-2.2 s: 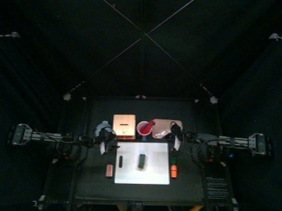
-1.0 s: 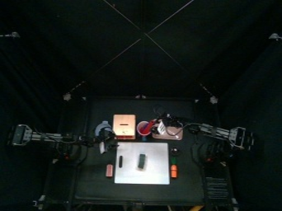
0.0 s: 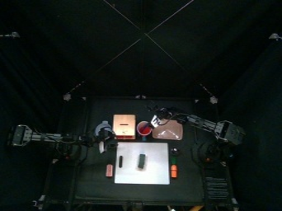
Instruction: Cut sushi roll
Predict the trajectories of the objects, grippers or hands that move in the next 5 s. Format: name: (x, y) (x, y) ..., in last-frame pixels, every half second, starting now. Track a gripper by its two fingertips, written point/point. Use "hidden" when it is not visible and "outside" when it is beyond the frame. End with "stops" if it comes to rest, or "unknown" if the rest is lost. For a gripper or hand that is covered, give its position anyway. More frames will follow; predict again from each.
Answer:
red plastic knife: (149, 127) (149, 127) (149, 127) (149, 127) (149, 127) (150, 127) (151, 131) (152, 138) (153, 144) stops
left gripper: (119, 144)/(117, 136) (117, 145)/(116, 136) (117, 145)/(116, 136) (117, 145)/(116, 136) (117, 145)/(116, 136) (117, 145)/(116, 136) (121, 145)/(120, 136) (127, 145)/(127, 136) (135, 147)/(134, 137) (143, 153)/(144, 142) (144, 154)/(145, 144)
right gripper: (148, 125)/(152, 119) (148, 127)/(151, 122) (148, 126)/(151, 123) (148, 126)/(150, 124) (149, 126)/(151, 124) (150, 126)/(152, 124) (153, 131)/(154, 128) (157, 138)/(157, 136) (160, 144)/(160, 142) (160, 145)/(160, 143) (159, 146)/(159, 144)

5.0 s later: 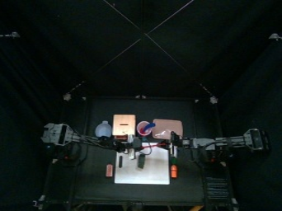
red plastic knife: (153, 146) (150, 149) (146, 155) (145, 156) (144, 156) (144, 156) (145, 157) (146, 158) (146, 159) (147, 161) (147, 162)
toy sushi roll piece: (142, 157) (142, 157) (142, 157) (142, 157) (142, 156) (142, 155) (142, 153) (142, 152) stops
left gripper: (144, 154)/(145, 144) (142, 156)/(143, 146) (139, 159)/(140, 151) (139, 160)/(140, 152) (139, 161)/(140, 153) (139, 161)/(140, 154) (138, 162)/(139, 155) (137, 162)/(138, 156) (137, 163)/(137, 156) (136, 163)/(137, 155) (135, 161)/(136, 153)
right gripper: (159, 146)/(159, 144) (156, 149)/(156, 147) (154, 156)/(154, 154) (153, 157)/(153, 155) (153, 157)/(153, 155) (153, 157)/(153, 155) (153, 158)/(153, 156) (153, 159)/(153, 157) (154, 160)/(154, 158) (155, 162)/(155, 160) (155, 163)/(155, 161)

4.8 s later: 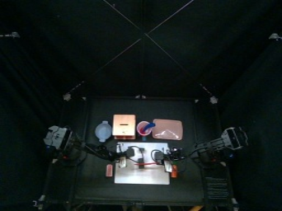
red plastic knife: (148, 163) (147, 160) (146, 159) (145, 158) (145, 158) (145, 158) (145, 160) stops
left gripper: (136, 162)/(137, 153) (133, 161)/(134, 152) (133, 162)/(134, 153) (133, 165)/(134, 156) (136, 167)/(137, 160) (139, 166)/(139, 162) stops
right gripper: (156, 164)/(156, 162) (155, 161)/(155, 159) (154, 160)/(154, 158) (153, 159)/(153, 157) (153, 159)/(153, 156) (152, 159)/(152, 157) (152, 160)/(152, 158) stops

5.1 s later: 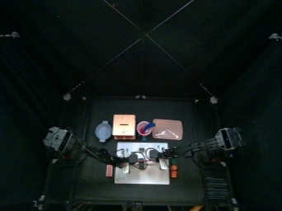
red plastic knife: (144, 161) (143, 160) (145, 156) (145, 158) (146, 161) (146, 163) (145, 164) (145, 164) (145, 164) (146, 164) (151, 166)
right gripper: (152, 162)/(152, 160) (151, 161)/(151, 159) (152, 157)/(152, 155) (153, 160)/(153, 158) (153, 162)/(153, 160) (153, 164)/(153, 162) (153, 165)/(153, 162) (152, 165)/(152, 163) (152, 165)/(152, 163) (154, 165)/(154, 163) (159, 166)/(159, 164)

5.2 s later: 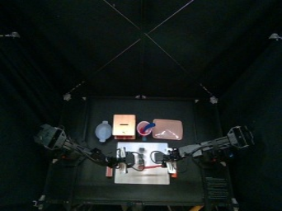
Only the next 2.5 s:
red plastic knife: (153, 167) (162, 162) (168, 158) (166, 159) (164, 161) (164, 162)
left gripper: (136, 168)/(136, 162) (135, 168)/(135, 161) (133, 167)/(134, 160) (128, 165)/(129, 156) (125, 162)/(125, 152) (123, 163)/(124, 153)
right gripper: (161, 167)/(161, 165) (166, 165)/(167, 163) (170, 163)/(171, 161) (167, 166)/(168, 164) (162, 167)/(165, 163) (156, 162)/(160, 153)

